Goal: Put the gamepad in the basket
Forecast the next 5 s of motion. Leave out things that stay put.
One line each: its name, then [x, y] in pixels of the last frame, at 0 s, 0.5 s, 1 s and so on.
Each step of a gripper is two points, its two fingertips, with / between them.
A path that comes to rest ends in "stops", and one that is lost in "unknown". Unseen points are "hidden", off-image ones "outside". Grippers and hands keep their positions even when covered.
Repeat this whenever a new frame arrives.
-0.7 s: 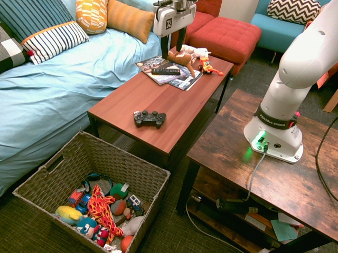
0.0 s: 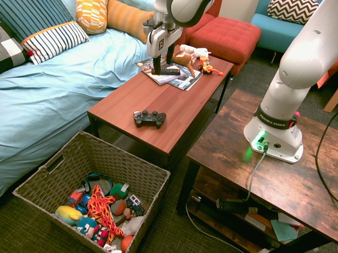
black gamepad: [149, 119] [149, 119] [149, 119] [149, 119] [149, 119] [146, 115] [142, 112] [136, 110] [115, 139] [106, 175] [107, 181]
robot gripper: [157, 74]/[168, 63] [154, 92]/[163, 81] [150, 111]/[157, 98] [148, 124]/[154, 108] [146, 126]/[152, 112] [142, 123]/[147, 110] [136, 119]/[142, 107] [129, 116]/[135, 106] [107, 145]/[113, 134] [97, 182]/[104, 170] [98, 189]/[105, 176]

